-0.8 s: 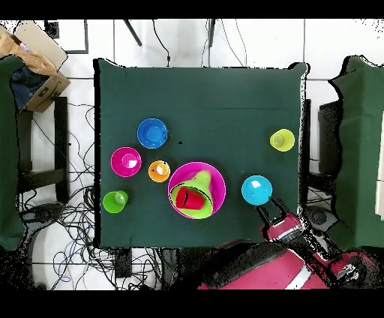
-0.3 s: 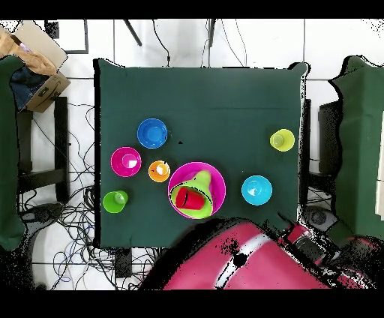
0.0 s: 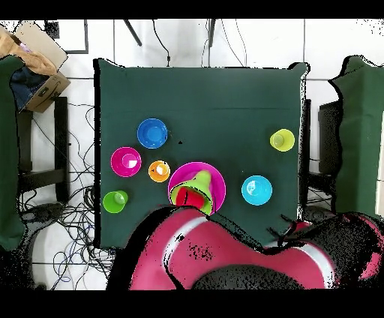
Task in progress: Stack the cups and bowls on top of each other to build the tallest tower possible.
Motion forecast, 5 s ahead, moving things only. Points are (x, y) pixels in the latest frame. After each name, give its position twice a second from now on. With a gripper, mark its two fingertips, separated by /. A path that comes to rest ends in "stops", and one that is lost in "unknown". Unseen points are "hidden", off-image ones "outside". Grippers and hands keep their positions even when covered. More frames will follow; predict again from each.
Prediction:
black two-finger robot gripper: (268, 229)/(281, 215) (273, 247)/(283, 233) (266, 266)/(262, 252) (264, 280)/(256, 264) (259, 287)/(254, 272) outside outside outside outside outside outside

